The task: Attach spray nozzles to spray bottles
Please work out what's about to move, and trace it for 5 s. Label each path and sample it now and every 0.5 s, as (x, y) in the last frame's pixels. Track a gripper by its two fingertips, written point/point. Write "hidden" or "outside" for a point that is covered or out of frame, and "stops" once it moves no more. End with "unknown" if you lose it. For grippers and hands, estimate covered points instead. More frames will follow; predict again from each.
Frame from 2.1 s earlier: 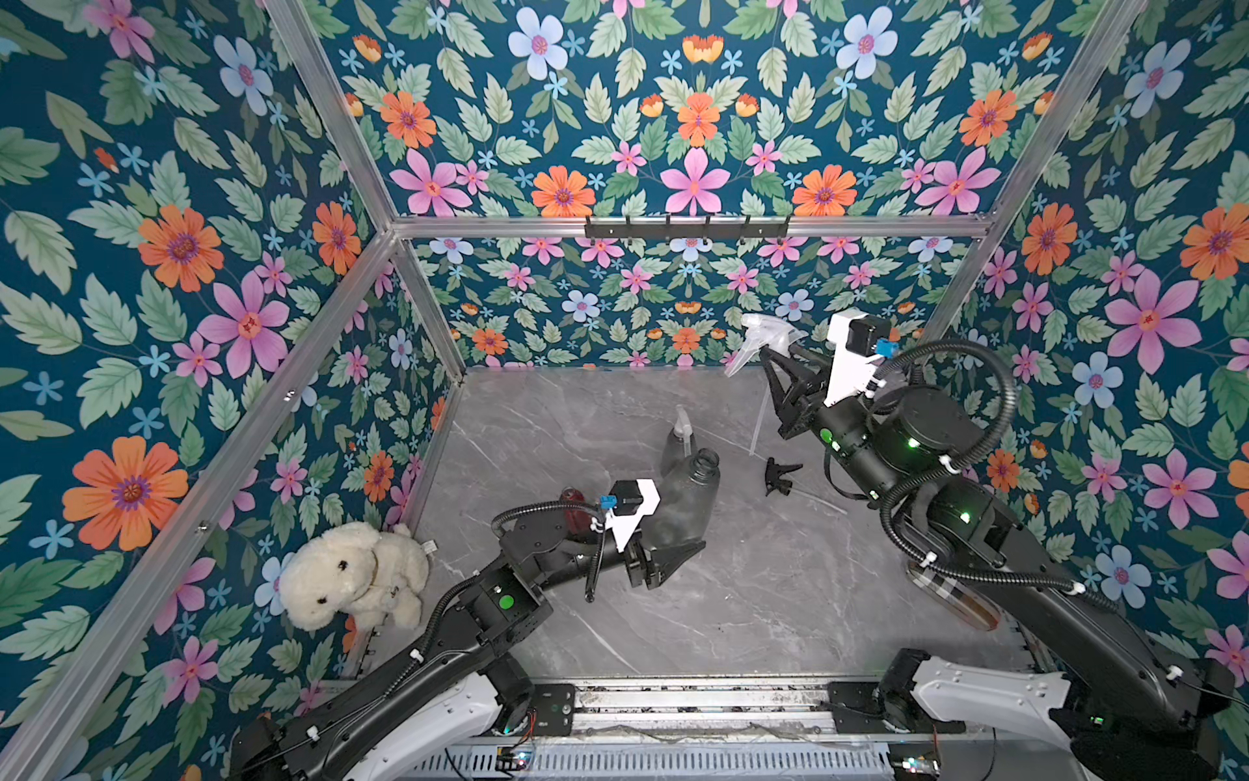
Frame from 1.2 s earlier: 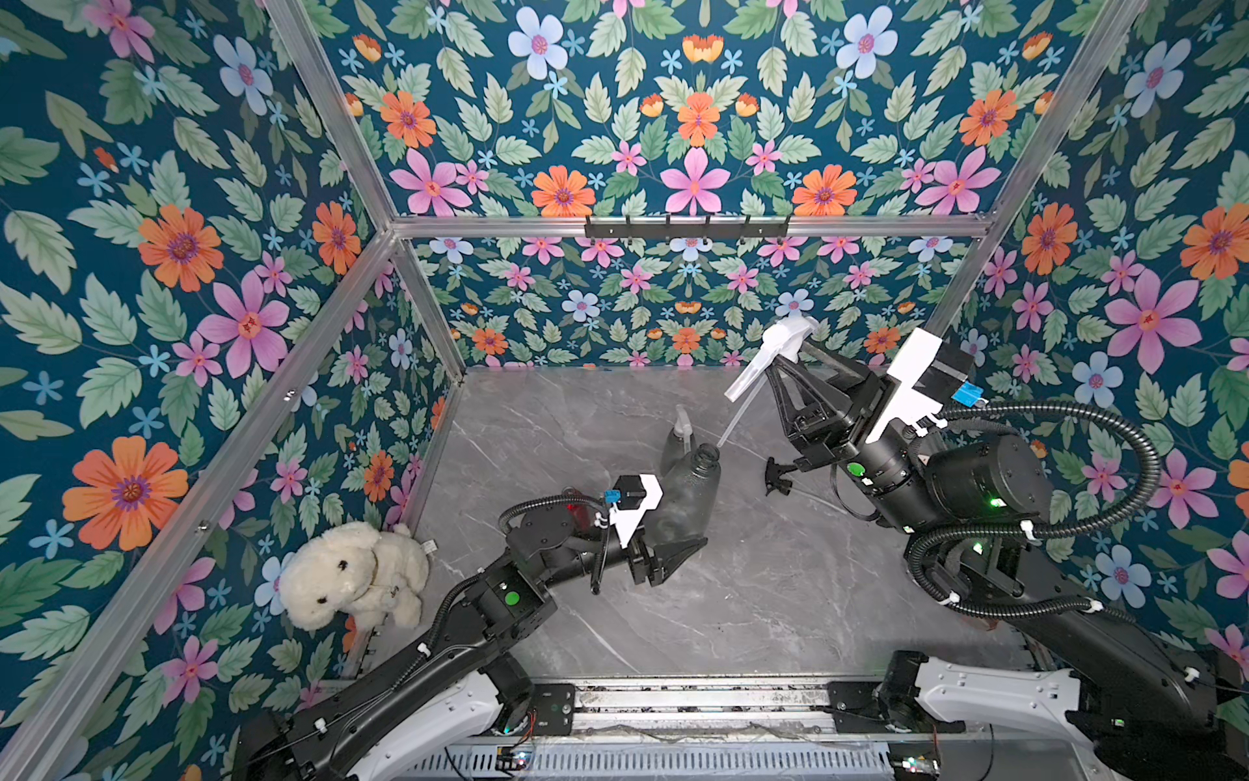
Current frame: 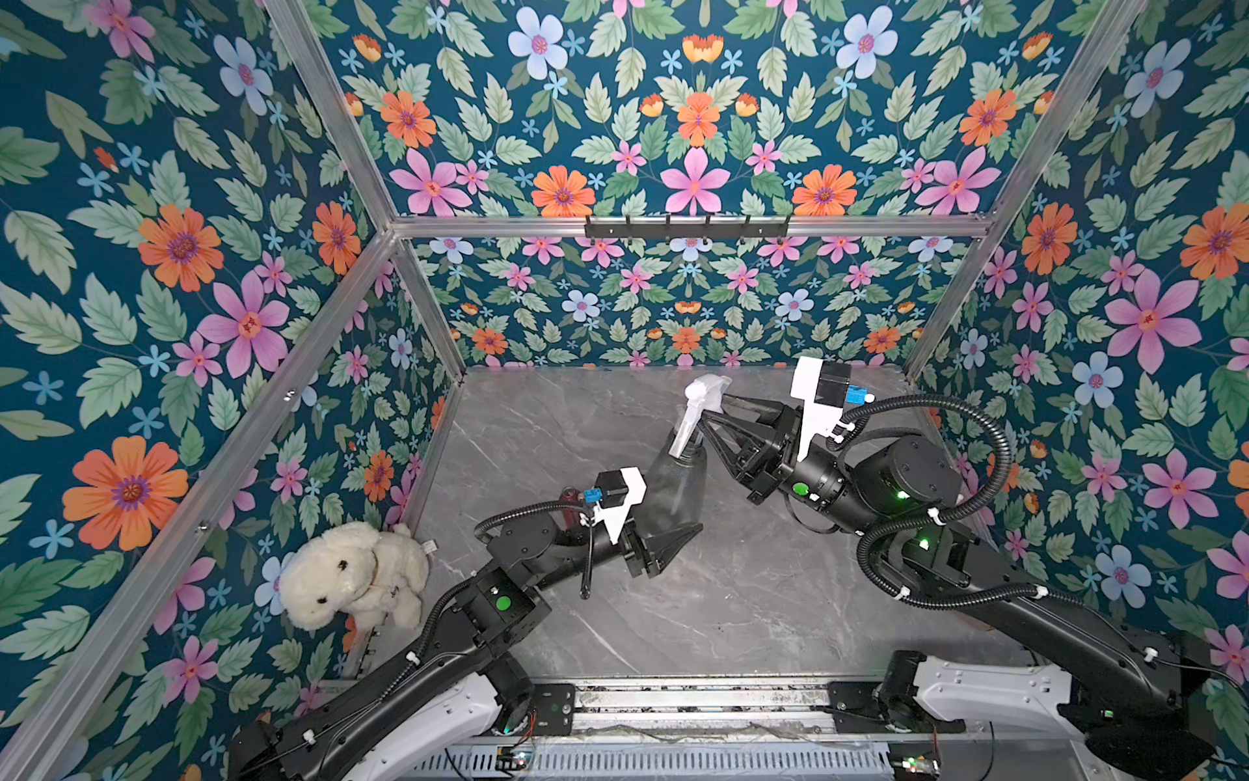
white spray nozzle: (699, 406) (692, 419) (687, 430) (685, 430) (682, 428) (679, 423) (675, 423) (672, 425) (674, 432) (684, 434) (669, 432)
right gripper: (699, 418)/(712, 398) (693, 430)/(706, 408) (689, 439)/(700, 416) (687, 439)/(699, 416) (684, 437)/(698, 414) (681, 432)/(694, 410) (673, 439)/(690, 415) (662, 452)/(686, 422) (689, 469)/(702, 429) (701, 442)/(711, 409) (684, 417)/(704, 390)

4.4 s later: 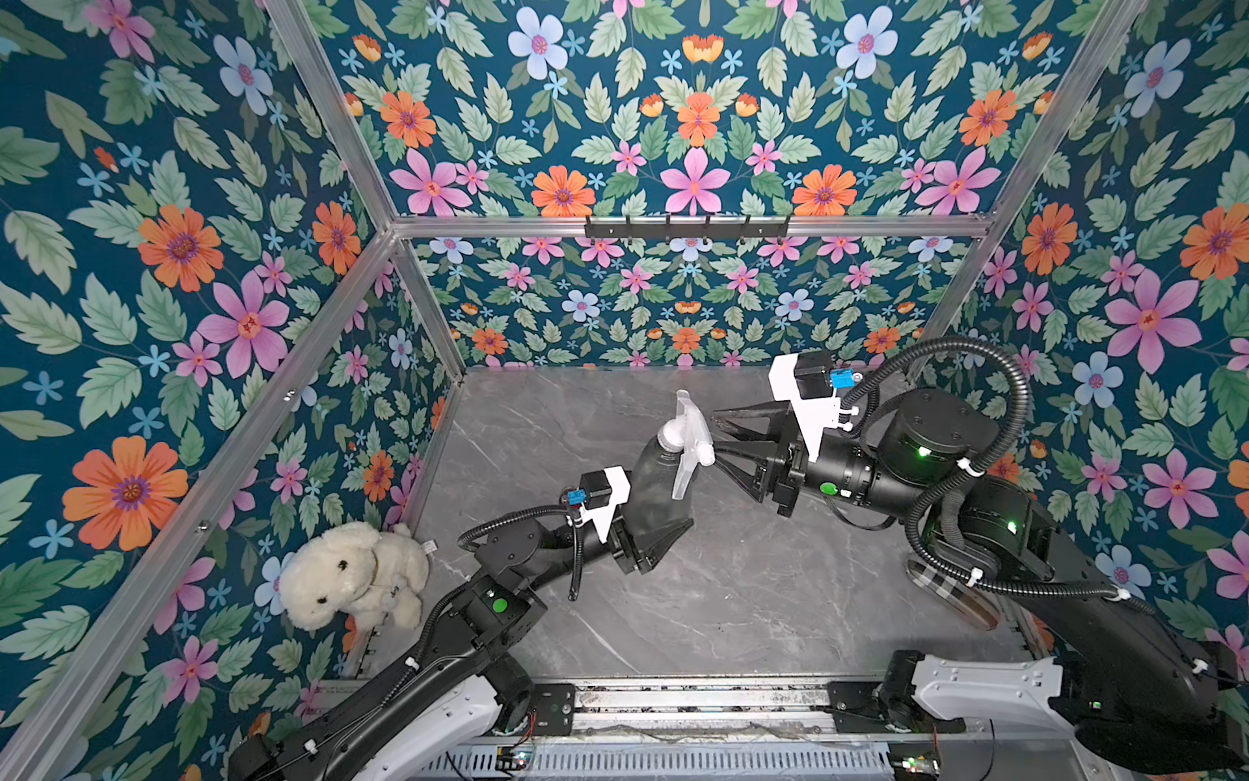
white spray nozzle: (687, 433) (671, 435) (657, 416) (645, 399) (679, 418) (683, 425) (689, 428) (696, 429) (703, 430) (722, 442) (753, 462)
translucent gray bottle: (656, 488) (665, 488) (654, 473) (643, 463) (656, 478) (657, 481) (656, 482) (661, 487) (667, 490) (676, 501) (689, 513)
left gripper: (632, 490)/(693, 519) (638, 492)/(697, 519) (627, 478)/(687, 498) (616, 464)/(672, 475) (626, 465)/(687, 488) (626, 467)/(687, 491) (626, 471)/(687, 494) (631, 473)/(690, 498) (636, 476)/(696, 500) (645, 485)/(703, 514) (658, 495)/(715, 531)
right gripper: (706, 447)/(714, 412) (681, 424)/(699, 396) (698, 392)/(724, 366) (677, 376)/(709, 352) (642, 387)/(683, 375) (655, 401)/(689, 390) (663, 400)/(697, 390) (666, 398)/(700, 390) (669, 399)/(706, 388) (674, 411)/(709, 394) (667, 411)/(704, 388)

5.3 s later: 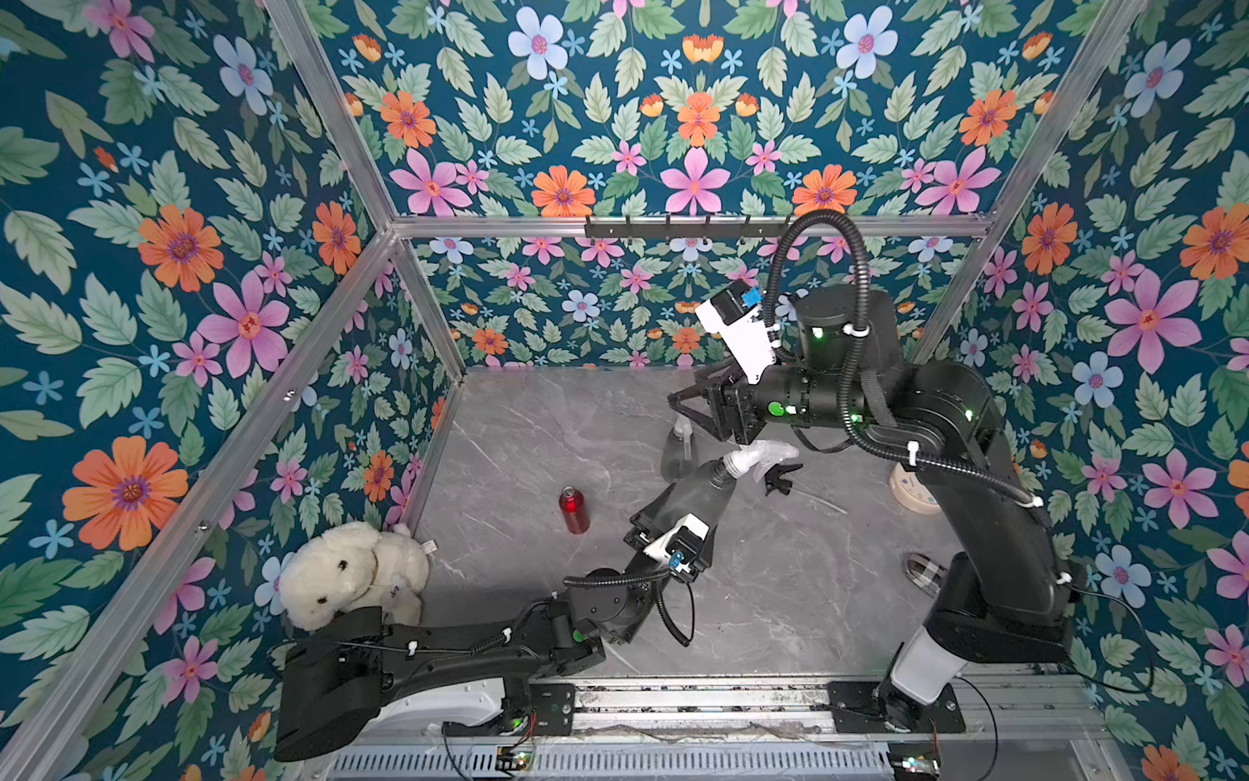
white spray nozzle: (757, 459) (716, 439) (724, 451) (716, 449) stops
translucent gray bottle: (689, 512) (663, 502) stops
right gripper: (667, 398)/(701, 373) (724, 459)/(749, 414) (726, 471)/(744, 418) (722, 457)/(736, 435) (724, 447)/(738, 432) (727, 447)/(741, 432) (723, 450)/(737, 433) (714, 443)/(729, 427) (710, 446)/(731, 426) (711, 452)/(736, 423) (737, 449)/(765, 405)

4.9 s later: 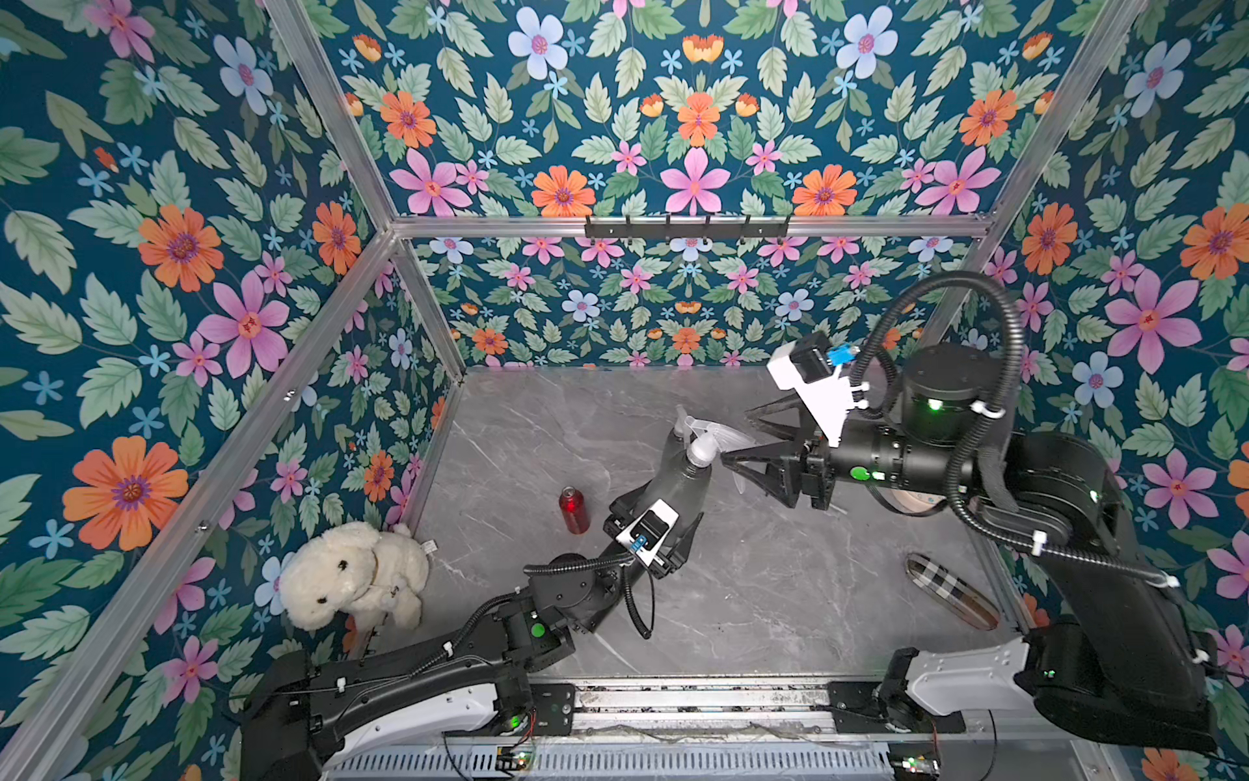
white spray nozzle: (716, 439) (697, 441) (687, 439) (685, 441) (687, 449) (693, 459) (697, 465) (696, 463) (695, 459) (688, 449) (671, 431)
left gripper: (642, 488)/(703, 515) (635, 485)/(698, 514) (635, 485)/(698, 515) (637, 487)/(700, 518) (643, 496)/(703, 529) (651, 508)/(706, 545) (657, 516)/(709, 556) (657, 517)/(710, 557) (655, 515)/(710, 555) (650, 509)/(706, 545) (641, 493)/(699, 523)
right gripper: (720, 455)/(746, 412) (744, 439)/(776, 399) (724, 447)/(751, 407) (712, 458)/(737, 417) (711, 466)/(732, 422) (713, 475)/(724, 425) (710, 480)/(717, 426) (702, 475)/(712, 427) (698, 469)/(712, 433) (689, 460)/(705, 432) (670, 444)/(690, 422)

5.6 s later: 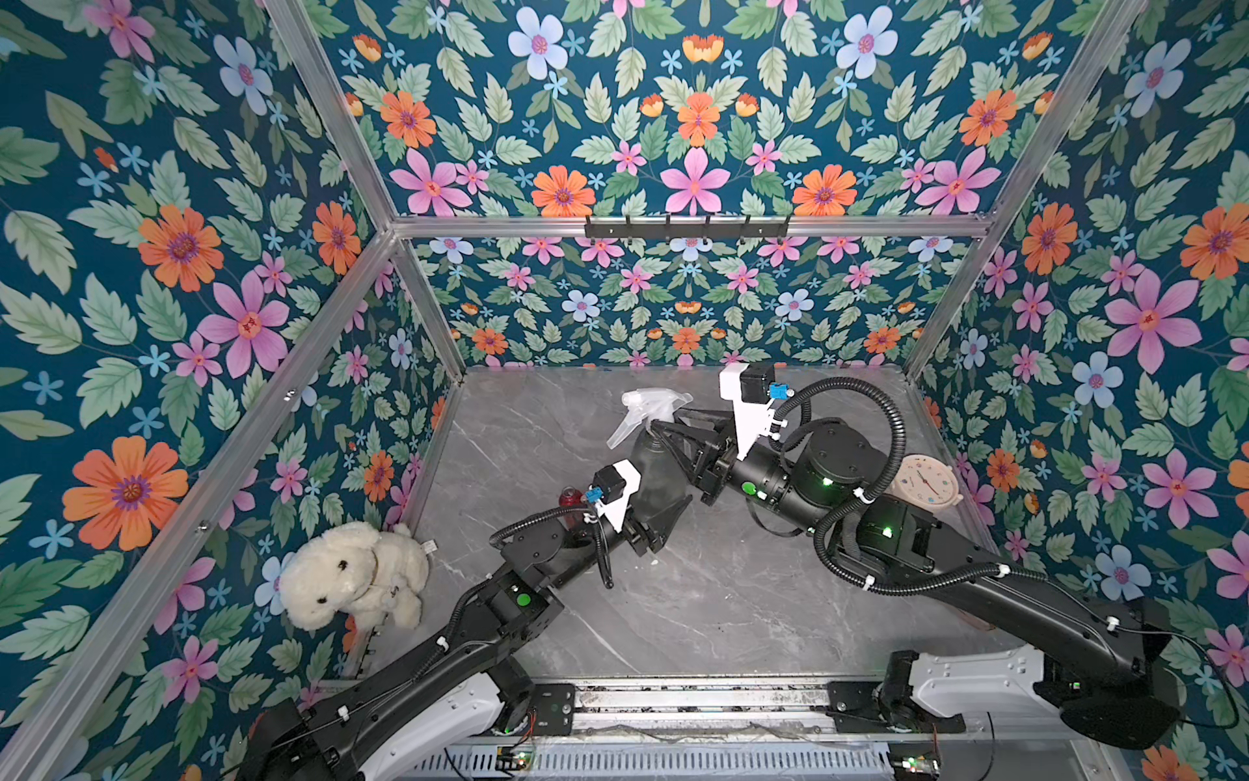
white spray nozzle: (650, 408) (642, 404) (645, 402) (637, 394) (632, 390) (663, 405) (676, 407) (680, 403) (667, 396) (652, 369) (656, 367)
left gripper: (630, 474)/(691, 496) (626, 469)/(683, 488) (626, 467)/(683, 486) (622, 464)/(679, 482) (623, 465)/(683, 483) (645, 478)/(705, 502) (653, 484)/(712, 511) (655, 484)/(714, 512) (648, 478)/(708, 502) (630, 459)/(689, 478) (626, 457)/(683, 473)
right gripper: (648, 424)/(673, 410) (642, 418)/(667, 408) (645, 417)/(670, 408) (648, 430)/(676, 414) (679, 441)/(706, 412) (714, 432)/(723, 396) (687, 440)/(702, 399) (678, 432)/(700, 402) (662, 424)/(689, 400) (636, 392)/(665, 387) (636, 387)/(669, 383)

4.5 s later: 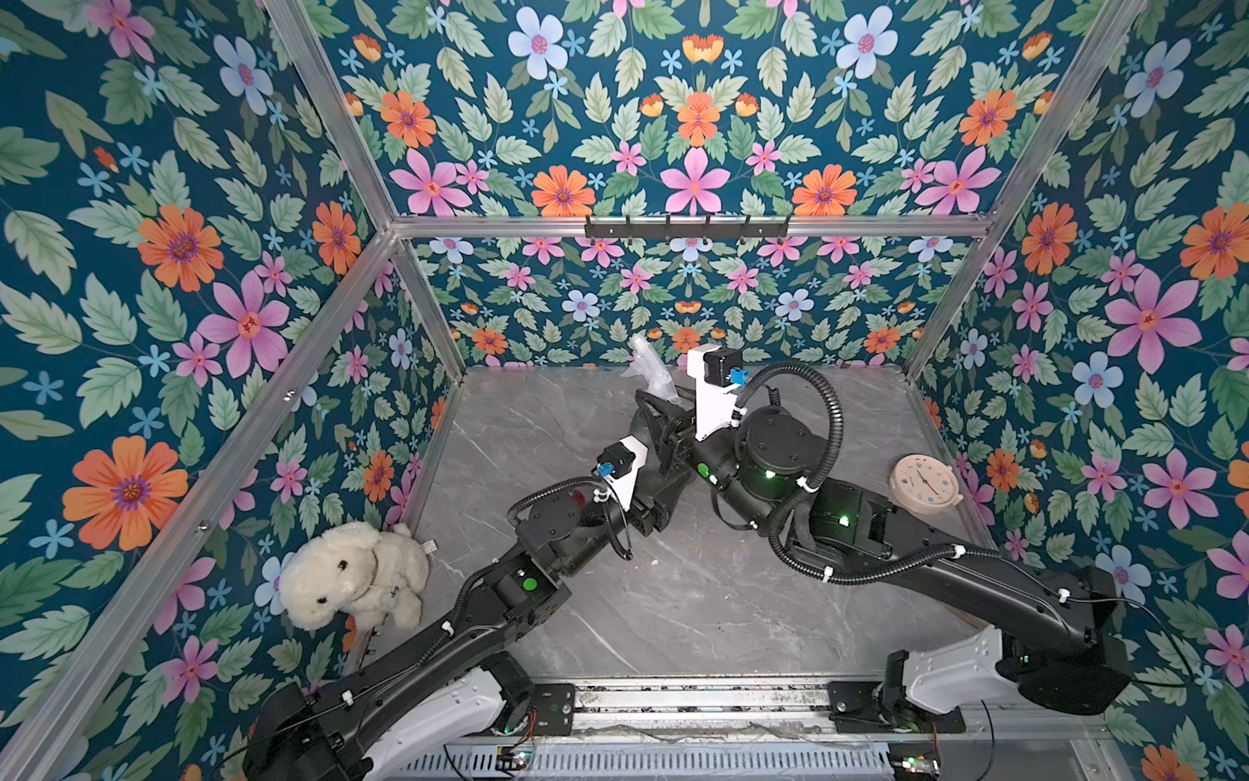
white spray nozzle: (652, 369) (656, 367) (664, 376) (673, 385) (680, 397) (688, 406) (694, 409) (701, 413) (698, 415) stops
translucent gray bottle: (658, 463) (654, 459) (653, 458) (653, 459) (661, 469) (667, 476) stops
left gripper: (630, 459)/(689, 478) (626, 457)/(683, 473) (625, 456)/(686, 471) (626, 456)/(690, 473) (634, 464)/(698, 482) (640, 470)/(704, 491) (644, 475)/(707, 498) stops
right gripper: (636, 392)/(665, 387) (636, 387)/(669, 383) (650, 442)/(685, 417) (665, 479)/(699, 439) (682, 443)/(712, 407) (695, 421)/(721, 390) (699, 418)/(723, 393) (704, 415)/(726, 396) (700, 415)/(721, 398) (695, 417)/(715, 399) (691, 418)/(710, 400)

